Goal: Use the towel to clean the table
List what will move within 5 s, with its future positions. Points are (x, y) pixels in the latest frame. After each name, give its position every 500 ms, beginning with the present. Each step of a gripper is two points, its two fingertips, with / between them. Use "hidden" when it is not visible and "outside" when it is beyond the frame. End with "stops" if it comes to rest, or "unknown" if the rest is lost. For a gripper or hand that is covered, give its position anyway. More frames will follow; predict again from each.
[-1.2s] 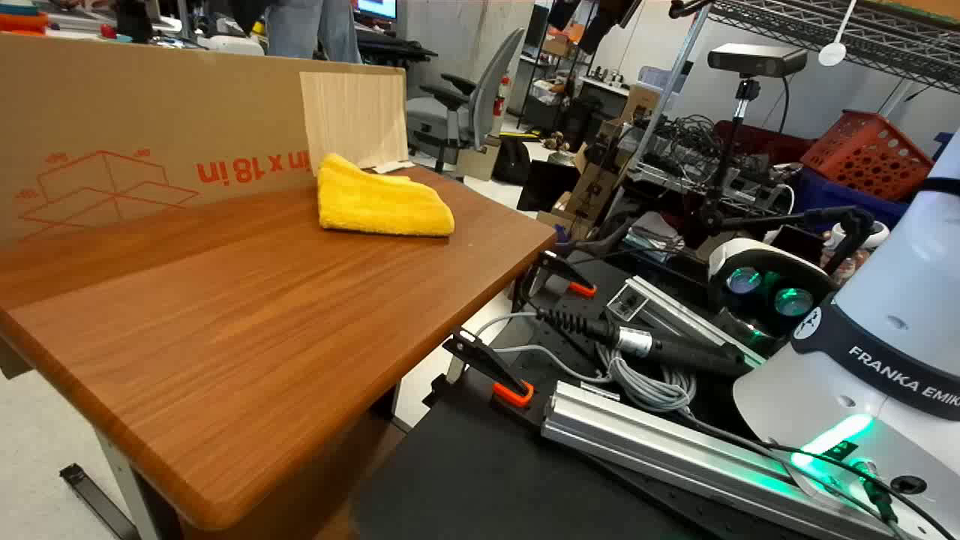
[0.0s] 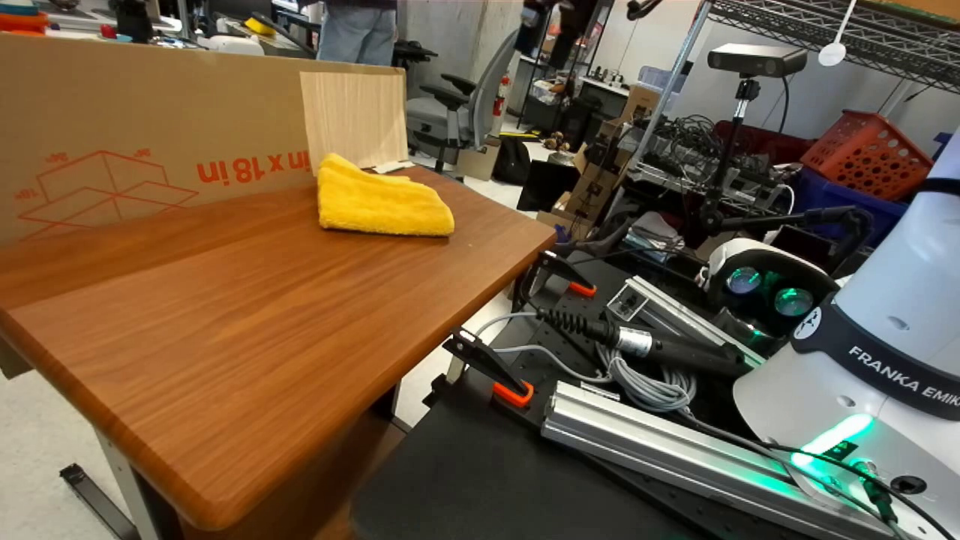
yellow towel: (378, 201) (378, 201) (378, 201) (378, 201) (371, 201) (348, 228) (319, 295) (272, 283) (261, 244) (311, 216) (422, 202)
gripper: (554, 68)/(524, 55) (460, 95)/(416, 90) (422, 128)/(376, 132) (426, 147)/(382, 154) (416, 210)/(375, 223) (396, 236)/(360, 259) (379, 291)/(358, 337) (345, 288)/(305, 331) (309, 251)/(247, 278) (367, 224)/(315, 240) (460, 219)/(418, 233)

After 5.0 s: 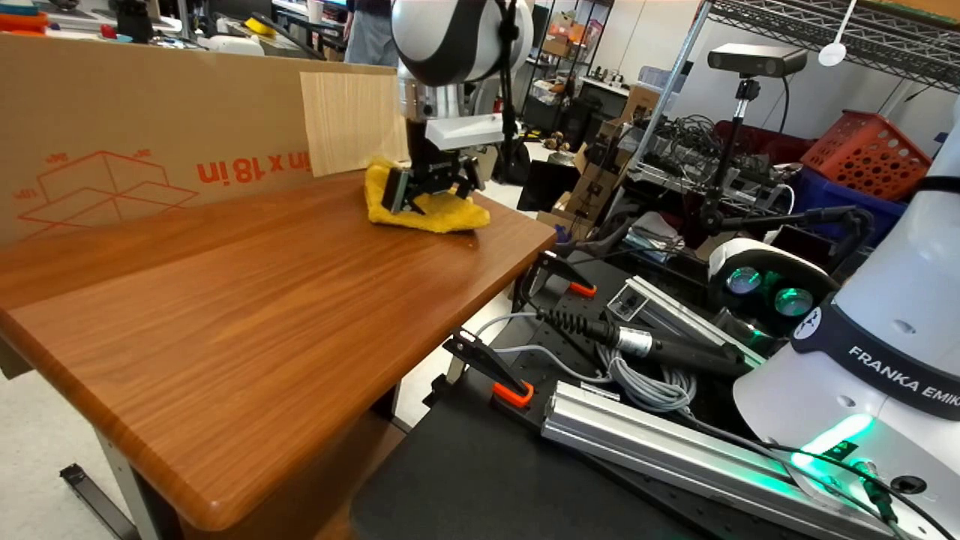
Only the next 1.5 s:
yellow towel: (422, 202) (478, 227) (468, 241) (427, 266)
gripper: (460, 219)/(418, 233) (516, 241)/(480, 262) (502, 248)/(477, 278) (463, 266)/(444, 308)

